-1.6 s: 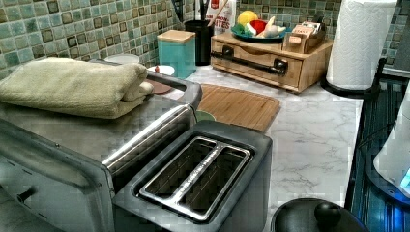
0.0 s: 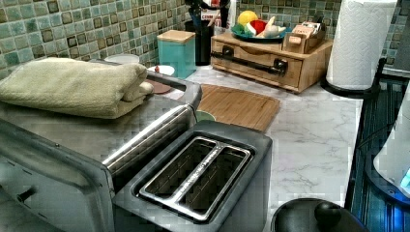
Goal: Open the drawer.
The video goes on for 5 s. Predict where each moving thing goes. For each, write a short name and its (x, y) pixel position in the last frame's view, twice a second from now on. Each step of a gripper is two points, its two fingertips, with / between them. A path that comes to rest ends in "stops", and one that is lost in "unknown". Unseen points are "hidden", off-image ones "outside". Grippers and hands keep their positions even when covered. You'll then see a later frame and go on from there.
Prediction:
black robot gripper: (198, 28)/(223, 19) (211, 29)/(234, 23) (218, 31)/(239, 24) (222, 37)/(242, 28) (226, 45)/(247, 37) (230, 54)/(251, 46) (231, 63)/(250, 55) (230, 72)/(249, 63) (231, 77)/(249, 67) (231, 81)/(250, 71) (227, 86)/(245, 75)

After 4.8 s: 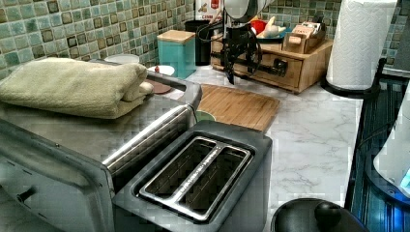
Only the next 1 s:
wooden drawer with black handle: (265, 60) (256, 64) (247, 69)
black robot gripper: (232, 84)/(250, 73) (219, 89)/(239, 78) (206, 95)/(228, 83)

